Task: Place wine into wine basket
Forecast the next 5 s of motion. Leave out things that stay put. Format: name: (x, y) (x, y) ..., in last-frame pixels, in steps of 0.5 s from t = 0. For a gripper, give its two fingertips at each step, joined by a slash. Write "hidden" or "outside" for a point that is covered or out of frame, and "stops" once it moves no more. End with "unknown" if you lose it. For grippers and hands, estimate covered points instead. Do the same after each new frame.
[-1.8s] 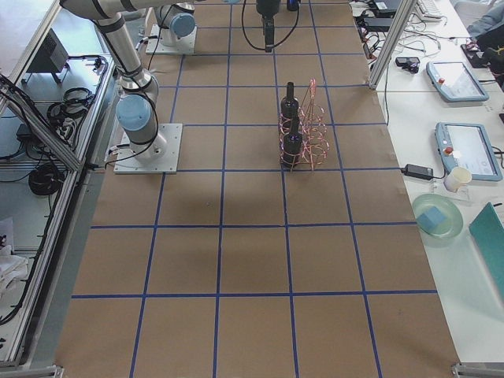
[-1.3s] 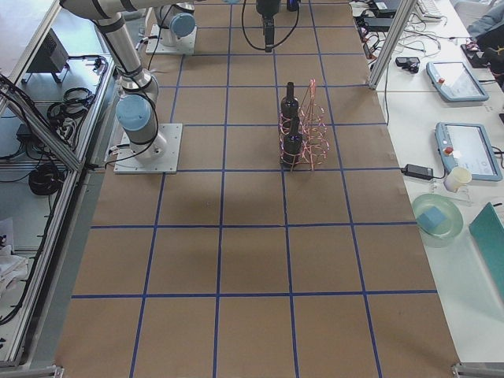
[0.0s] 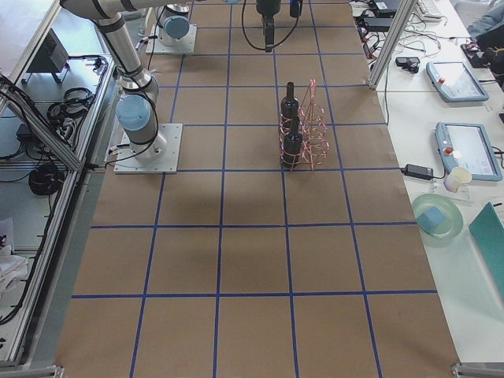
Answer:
dark wine bottle: (295, 2) (287, 12) (279, 23) (272, 33) (267, 36) (263, 38) (259, 41) stops
robot's left gripper: outside outside (285, 6)/(287, 9) (272, 17)/(274, 21) (268, 18)/(269, 22) (265, 23)/(266, 26) stops

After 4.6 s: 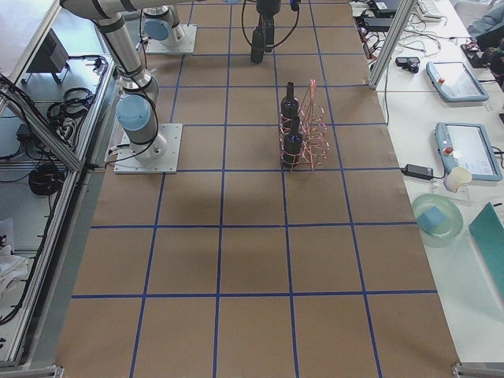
robot's left gripper: (264, 23)/(265, 27) (263, 22)/(265, 28) (263, 13)/(266, 23) outside outside outside outside stops
robot's right gripper: (267, 37)/(268, 53) (267, 37)/(268, 53) (267, 37)/(268, 53) (267, 37)/(268, 53) (267, 36)/(269, 52) (272, 31)/(272, 47) (278, 18)/(276, 32) (282, 10)/(279, 23) (278, 9)/(276, 22) (268, 15)/(268, 26) (262, 17)/(264, 28)

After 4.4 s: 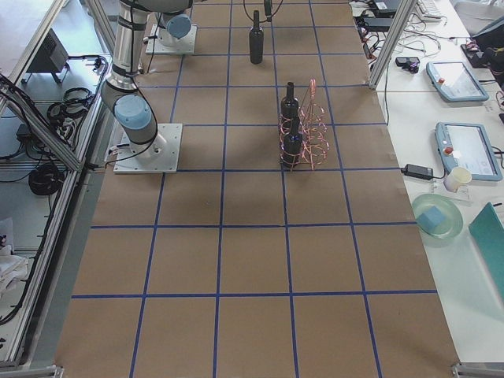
dark wine bottle: (256, 41) (256, 41) (256, 41) (256, 41) (256, 41) (256, 41) (257, 40) (255, 50) (254, 62) (252, 75) (268, 85)
robot's right gripper: (270, 13)/(270, 24) (264, 17)/(265, 28) (257, 19)/(259, 29) (253, 23)/(254, 28) (254, 23)/(255, 27) (256, 21)/(257, 27) (256, 22)/(257, 26) (258, 20)/(258, 24) (255, 31)/(255, 36) (253, 51)/(255, 56) (265, 74)/(267, 80)

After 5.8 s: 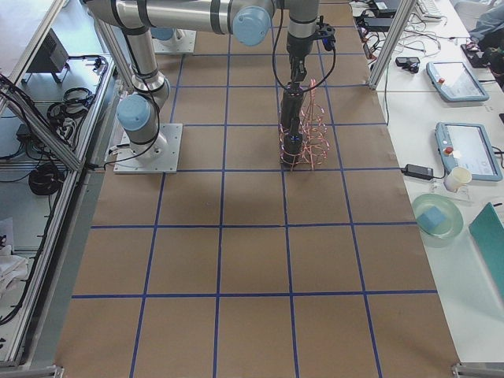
dark wine bottle: (293, 101) (296, 108) (296, 112) (296, 118) (295, 124) (294, 127) stops
robot's right gripper: (295, 81)/(297, 87) (298, 85)/(300, 92) (300, 89)/(302, 96) (299, 96)/(301, 103) (297, 104)/(299, 111) (298, 106)/(300, 113) (297, 92)/(302, 107) (282, 61)/(287, 79) (272, 53)/(276, 70) (271, 40)/(272, 56) (279, 33)/(279, 49)

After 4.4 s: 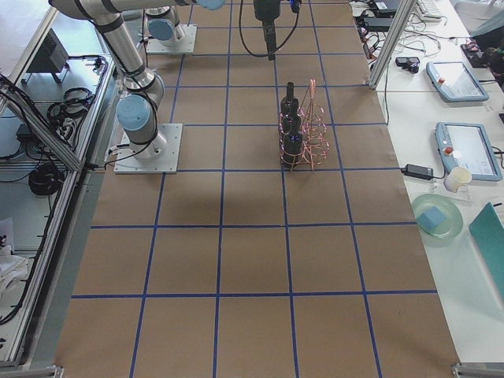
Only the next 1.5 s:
robot's right gripper: (270, 45)/(272, 62) (275, 33)/(275, 48) (284, 36)/(285, 51) (277, 36)/(278, 52)

